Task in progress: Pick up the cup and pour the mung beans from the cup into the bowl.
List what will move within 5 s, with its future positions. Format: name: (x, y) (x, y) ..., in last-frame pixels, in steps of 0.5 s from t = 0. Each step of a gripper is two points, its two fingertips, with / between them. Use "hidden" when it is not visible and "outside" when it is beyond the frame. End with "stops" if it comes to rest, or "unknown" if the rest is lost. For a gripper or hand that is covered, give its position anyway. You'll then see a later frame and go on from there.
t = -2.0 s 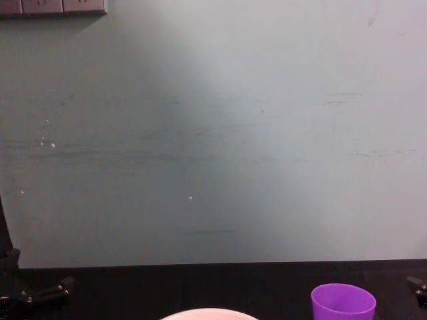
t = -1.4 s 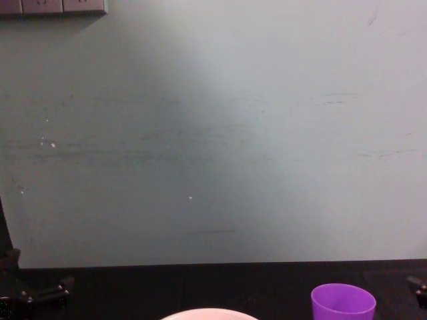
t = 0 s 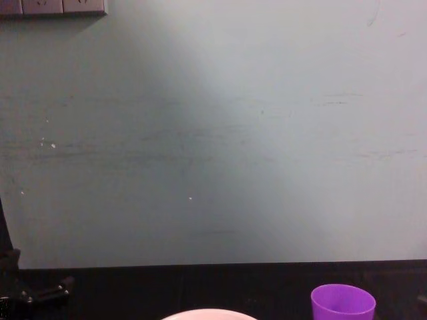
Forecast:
purple plastic cup: (343, 317) (343, 317) (343, 317) (343, 317) (343, 317) (343, 317) (343, 317) (343, 317) (343, 315) (346, 300) (357, 266)
robot's right gripper: (422, 306)/outside outside/(421, 315) outside/(390, 312) outside/(368, 304) outside/(353, 299) outside/(352, 300) (310, 319)/(351, 293) (310, 319)/(350, 294) (313, 316)/(344, 296) (318, 300)/(348, 278) (327, 248)/(357, 231)

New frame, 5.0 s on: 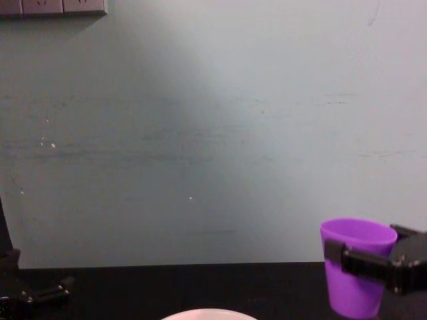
purple plastic cup: (357, 266) (340, 253) (328, 266) (332, 230) (334, 212) stops
robot's right gripper: (327, 248)/(357, 231) (310, 237)/(340, 216) (298, 251)/(328, 230) (302, 213)/(332, 199) (306, 187)/(336, 176) (305, 191)/(335, 180) stops

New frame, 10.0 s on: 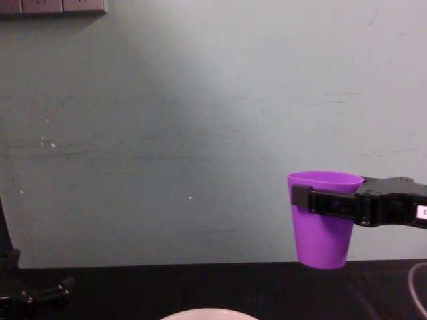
purple plastic cup: (324, 218) (309, 222) (294, 226) (283, 230) (279, 245) (273, 249) (267, 259) (263, 269) (263, 269) (263, 265) (262, 259)
mung beans: hidden hidden hidden hidden hidden (276, 261) (264, 276) (255, 291) (252, 295) hidden hidden
robot's right gripper: (295, 196)/(324, 185) (279, 197)/(309, 185) (266, 227)/(291, 193) (264, 252)/(277, 201) (262, 274)/(263, 219) (260, 273)/(254, 219) (255, 286)/(243, 232) (256, 298)/(239, 245) (257, 299)/(236, 248) (257, 289)/(235, 240) (259, 281)/(231, 238)

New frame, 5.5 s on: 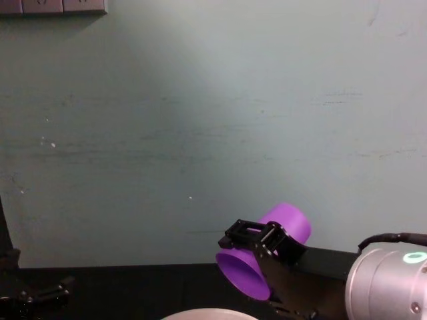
purple plastic cup: (262, 253) (270, 249) (293, 260) (302, 275) (303, 272) (303, 269) (308, 274) (325, 291) (327, 304) (325, 309) (323, 314)
robot's right gripper: (258, 279)/(230, 237) (263, 274)/(246, 223) (277, 283)/(283, 230) (276, 283)/(295, 243) (277, 268)/(300, 235) (277, 269)/(299, 235) (280, 271)/(302, 236) (298, 287)/(321, 259) (306, 300)/(331, 279) (304, 313)/(329, 291) outside/(324, 295)

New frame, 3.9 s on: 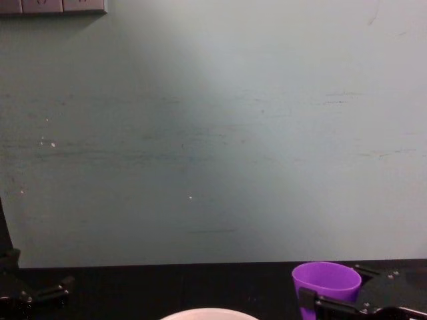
purple plastic cup: (327, 303) (325, 308) (324, 313) (323, 317) (324, 318) stops
robot's right gripper: (303, 298)/(327, 275) (304, 311)/(329, 288) (301, 319)/(326, 295) outside/(320, 299) outside/(324, 295) outside/(326, 292) (317, 266)/(357, 237) (379, 227)/outside (407, 246)/outside stops

